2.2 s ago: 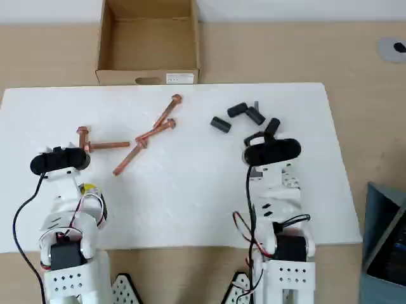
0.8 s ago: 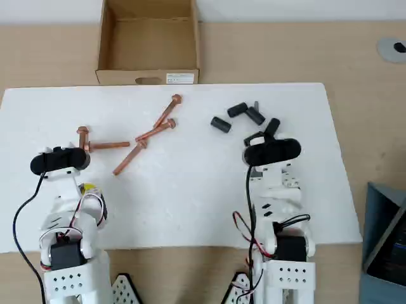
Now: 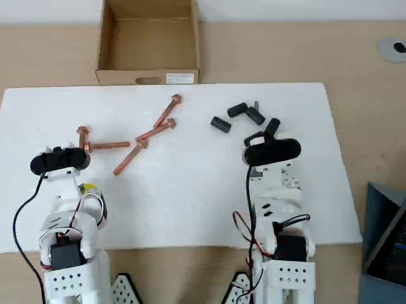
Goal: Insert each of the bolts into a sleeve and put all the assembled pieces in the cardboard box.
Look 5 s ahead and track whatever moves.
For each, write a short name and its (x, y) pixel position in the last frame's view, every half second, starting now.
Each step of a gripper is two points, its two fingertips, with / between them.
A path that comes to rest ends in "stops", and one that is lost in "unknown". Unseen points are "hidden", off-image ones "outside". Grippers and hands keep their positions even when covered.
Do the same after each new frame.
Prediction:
black sleeve: (271, 128) (271, 128) (271, 128) (271, 128) (271, 128) (271, 128) (271, 128) (272, 128) (275, 121) (283, 111) hidden
left gripper: (79, 185)/(85, 184) (74, 175)/(81, 174) (71, 161)/(80, 160) (72, 143)/(89, 139) (73, 135)/(93, 130) (74, 135)/(93, 130) (74, 135)/(93, 130) (74, 135)/(93, 130) (74, 135)/(93, 130) (74, 135)/(94, 131) (90, 127)/(110, 126)
right gripper: (261, 170)/(267, 168) (264, 159)/(272, 158) (273, 139)/(281, 138) (269, 115)/(282, 115) (266, 109)/(284, 110) (266, 114)/(284, 117) (266, 121)/(283, 125) (267, 125)/(280, 130) (269, 119)/(280, 123) (278, 109)/(289, 111) (285, 118)/(297, 119)

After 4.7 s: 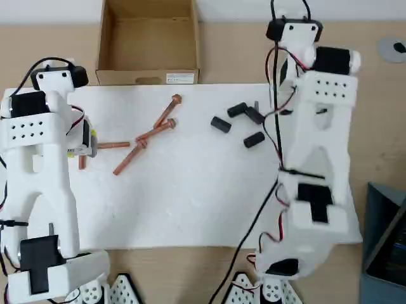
black sleeve: (289, 108) hidden hidden hidden hidden hidden hidden hidden hidden hidden (291, 164)
copper bolt: (168, 111) (168, 111) (168, 111) (168, 111) (168, 111) (168, 111) (169, 113) (165, 114) (148, 92) (116, 38) (90, 25)
copper bolt: (157, 130) (157, 130) (157, 130) (157, 130) (157, 130) (157, 133) (158, 143) (158, 153) (156, 157) stops
copper bolt: (131, 157) (131, 157) (131, 157) (131, 157) (131, 157) (131, 158) (133, 164) (139, 174) (147, 185) stops
left gripper: (74, 136)/(94, 131) (101, 120)/(121, 121) (132, 99)/(151, 102) (153, 88)/(171, 91) (164, 96)/(181, 99) (167, 100)/(183, 104) (168, 103)/(178, 106) (165, 103)/(172, 106) (146, 82)/(154, 84) (111, 35)/(123, 35) (82, 23)/(96, 24)
right gripper: (283, 105)/(294, 106) (285, 127)/(298, 128) (282, 149)/(294, 149) (280, 158)/(293, 157) (280, 158)/(293, 157) (280, 158)/(293, 157) (280, 158)/(293, 157) (281, 156)/(294, 155) (284, 155)/(297, 155) (287, 160)/(301, 159) (284, 168)/(298, 167)

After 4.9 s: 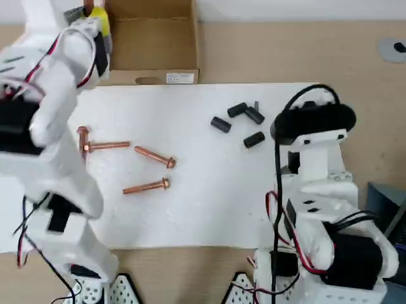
black sleeve: (294, 162) (279, 171) (266, 178) hidden hidden (186, 185) (186, 185) (186, 184) (185, 184) (188, 183) hidden
copper bolt: (92, 8) (81, 90) (76, 158) (96, 171) (128, 163) (156, 154) (162, 150) (163, 152) (170, 158) (182, 174) (186, 181)
left gripper: (84, 7)/(98, 8) (75, 88)/(88, 87) (70, 155)/(82, 153) (83, 165)/(93, 159) (115, 154)/(126, 149) (142, 143)/(154, 140) (149, 138)/(161, 136) (150, 139)/(162, 136) (157, 145)/(168, 142) (169, 160)/(181, 159) (171, 168)/(184, 167)
right gripper: (287, 167)/(301, 166) (272, 174)/(286, 172) (252, 179)/(265, 176) (211, 181)/(223, 175) (194, 186)/(205, 179) (181, 190)/(192, 182) stops

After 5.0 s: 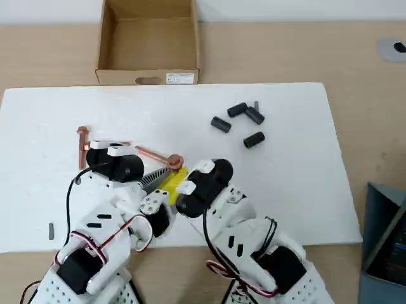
copper bolt: (186, 181) (191, 182) (196, 183) (214, 174) (228, 126) hidden hidden hidden (174, 57) (169, 61) (160, 68)
left gripper: (171, 168)/(184, 167) (159, 159)/(169, 158) (146, 149)/(153, 148) (112, 145)/(117, 143) (88, 156)/(94, 155) (91, 167)/(96, 166) stops
right gripper: (181, 187)/(193, 179) (186, 187)/(197, 179) (191, 186)/(202, 179) (207, 175)/(220, 168) (221, 128)/(233, 122) (202, 79)/(214, 73) (179, 52)/(189, 45) (169, 52)/(179, 45) (170, 57)/(182, 47) (177, 63)/(190, 50) (193, 68)/(207, 56)

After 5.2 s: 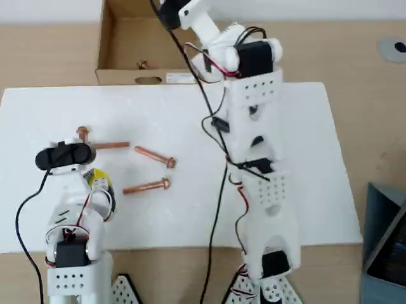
left gripper: (91, 170)/(96, 169) (91, 170)/(96, 169) (91, 170)/(96, 169) (91, 170)/(96, 169) (91, 170)/(96, 169) (91, 170)/(96, 169) (91, 170)/(96, 169) (91, 171)/(96, 170) (91, 173)/(96, 172) (83, 169)/(91, 168) (96, 163)/(105, 166)
right gripper: (200, 70)/(214, 58) (204, 86)/(218, 75) (208, 103)/(222, 92) (212, 117)/(225, 106) (215, 123)/(226, 113) (218, 129)/(226, 120) (222, 114)/(230, 106) (232, 109)/(241, 102) (245, 132)/(256, 127) (262, 151)/(275, 149) (273, 161)/(285, 159)

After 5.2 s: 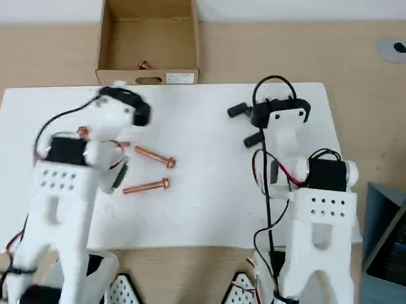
black sleeve: hidden hidden hidden hidden hidden hidden hidden (287, 159) (277, 168) (232, 172) (187, 176)
copper bolt: (147, 187) (147, 187) (147, 187) (147, 187) (147, 187) (148, 188) (150, 169) (143, 158) (127, 165) (125, 155) (122, 144)
left gripper: (108, 161)/(117, 167) (134, 165)/(143, 178) (148, 169)/(157, 183) (155, 174)/(162, 188) (154, 179)/(160, 191) (155, 181)/(159, 188) (155, 157)/(162, 162) (145, 143)/(155, 146) (125, 155)/(136, 157) (113, 147)/(125, 144) (101, 139)/(114, 130)
right gripper: (274, 163)/(287, 161) (274, 163)/(287, 161) (274, 163)/(287, 161) (274, 163)/(287, 161) (274, 163)/(287, 161) (274, 163)/(287, 161) (282, 161)/(295, 159) (280, 164)/(294, 163) (269, 167)/(283, 165) (225, 174)/(238, 169) (181, 181)/(193, 174)

